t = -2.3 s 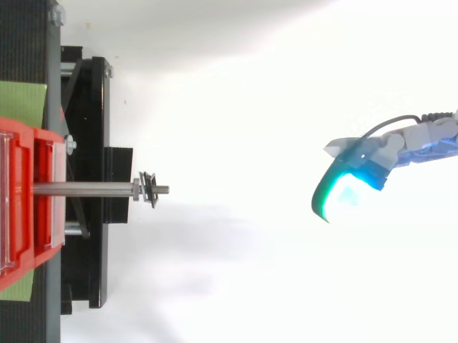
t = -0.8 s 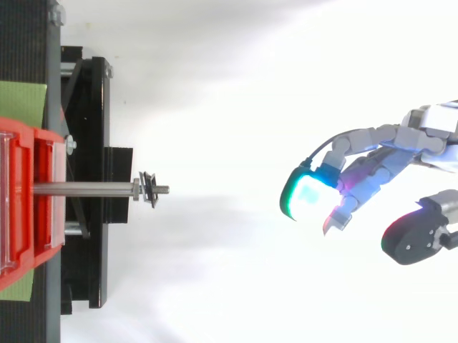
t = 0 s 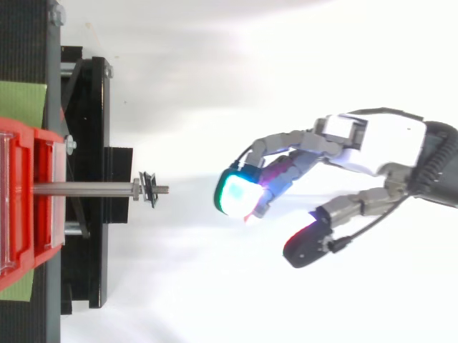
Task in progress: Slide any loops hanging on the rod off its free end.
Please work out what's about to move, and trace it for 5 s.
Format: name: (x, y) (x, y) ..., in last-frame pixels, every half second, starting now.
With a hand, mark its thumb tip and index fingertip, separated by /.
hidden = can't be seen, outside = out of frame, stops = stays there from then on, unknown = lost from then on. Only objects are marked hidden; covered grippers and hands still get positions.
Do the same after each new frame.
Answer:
robot hand: (282, 247)/(235, 213) (232, 248)/(190, 222) (182, 249)/(146, 231) (155, 250)/(118, 236) (161, 238)/(123, 221) (167, 223)/(131, 203) (170, 217)/(131, 194) (173, 206)/(130, 183) (173, 205)/(130, 180) (171, 210)/(128, 184) (169, 217)/(126, 188)

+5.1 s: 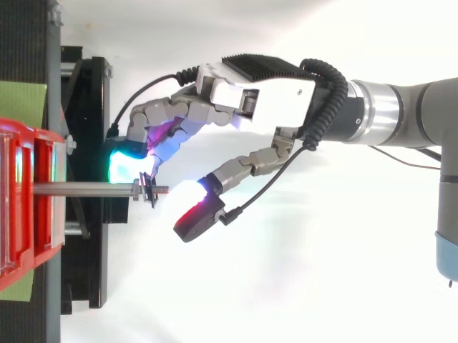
black rectangular loop: (152, 190) (152, 190) (153, 191) (151, 192) (147, 197) (159, 197) (169, 197) (184, 197) (193, 195) (204, 191) (211, 196)
black rectangular loop: (149, 189) (149, 189) (150, 189) (147, 190) (143, 194) (155, 195) (166, 195) (181, 196) (194, 196) (207, 196) (216, 203)
black rectangular loop: (145, 187) (145, 187) (146, 187) (144, 190) (139, 195) (152, 196) (162, 195) (178, 195) (191, 194) (204, 192) (215, 193)
robot hand: (169, 218)/(125, 189) (169, 217)/(122, 186) (162, 208)/(130, 189) (159, 203)/(136, 197) (155, 203)/(135, 200) (164, 203)/(149, 202) (174, 202)/(162, 200) (189, 202)/(180, 199) (205, 204)/(197, 199) (219, 205)/(213, 198) (220, 206)/(222, 203)

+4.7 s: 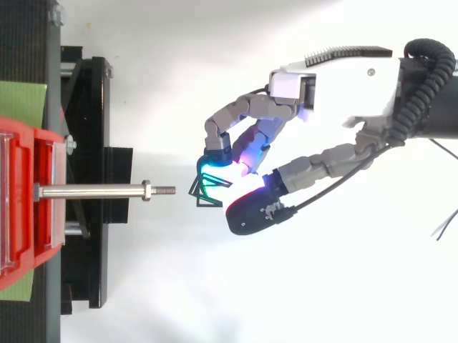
black rectangular loop: (210, 189) (211, 199) (212, 203) (211, 206) (213, 208) (214, 211) (214, 212) (214, 210) (215, 216) (203, 219) (182, 213)
black rectangular loop: (214, 197) (217, 206) (218, 208) (218, 210) (219, 214) (221, 217) (222, 214) (220, 213) (220, 218) (222, 226) (221, 229)
black rectangular loop: (211, 191) (217, 194) (218, 197) (218, 200) (220, 201) (222, 204) (224, 208) (222, 206) (224, 212) (228, 217) (226, 215)
robot hand: (225, 205)/(220, 199) (219, 208)/(223, 205) (220, 213)/(222, 207) (216, 208)/(222, 208) (214, 206)/(224, 210) (215, 208)/(225, 211) (217, 216)/(224, 212) (214, 215)/(223, 213) (216, 223)/(225, 216) (221, 231)/(226, 217) (217, 224)/(225, 216)

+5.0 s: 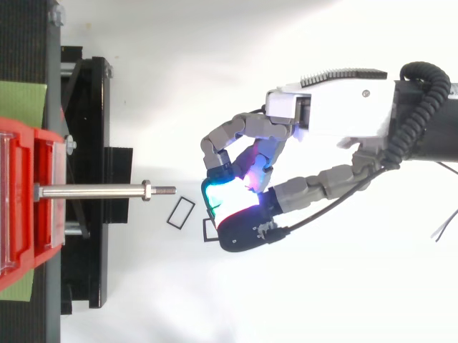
black rectangular loop: (220, 229) (221, 234) hidden hidden hidden hidden hidden hidden hidden (247, 199) (247, 199)
black rectangular loop: (226, 215) (227, 218) (227, 219) (227, 220) (228, 220) (227, 219) (226, 218) (226, 218) (226, 221) (228, 228) (227, 232)
robot hand: (217, 224)/(225, 216) (218, 228)/(227, 217) (216, 227)/(226, 218) (217, 227)/(227, 218) (219, 228)/(228, 219) (216, 224)/(228, 219) (216, 224)/(227, 220) (215, 223)/(226, 220) (215, 226)/(224, 222) (217, 236)/(221, 227) (217, 239)/(220, 229)

